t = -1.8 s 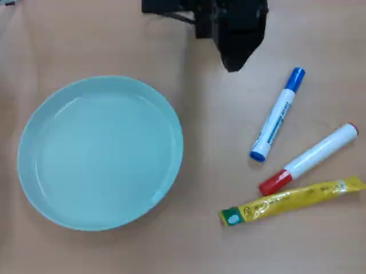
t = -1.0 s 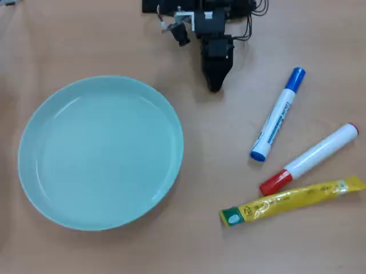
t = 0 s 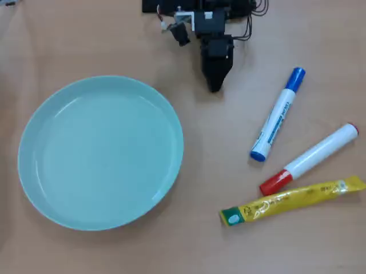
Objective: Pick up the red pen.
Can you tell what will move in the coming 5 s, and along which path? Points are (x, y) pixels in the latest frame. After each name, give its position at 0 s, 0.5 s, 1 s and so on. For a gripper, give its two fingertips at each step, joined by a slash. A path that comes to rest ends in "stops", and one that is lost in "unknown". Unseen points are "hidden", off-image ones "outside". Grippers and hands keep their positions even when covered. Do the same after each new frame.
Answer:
gripper: (214, 87)/(214, 87) (214, 87)/(214, 87) (215, 87)/(215, 87) (222, 90)/(222, 90) (238, 75)/(235, 71) (264, 75)/(256, 68) (305, 81)/(290, 72) (323, 121)/(295, 99) (323, 160)/(298, 136) (320, 163)/(296, 140) (326, 169)/(301, 147)

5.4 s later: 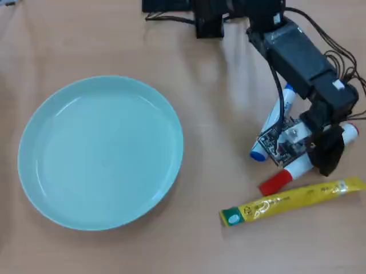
white marker pen with red cap: (309, 159) (311, 154) (312, 148) (313, 144) (314, 129) (301, 80) (277, 61) (270, 59) stops
gripper: (325, 169)/(302, 148) (310, 154)/(308, 152) (312, 153)/(310, 151) (313, 153)/(311, 150) (315, 143)/(313, 141) (299, 103)/(297, 100) (274, 87)/(273, 85) (271, 87)/(270, 85) stops

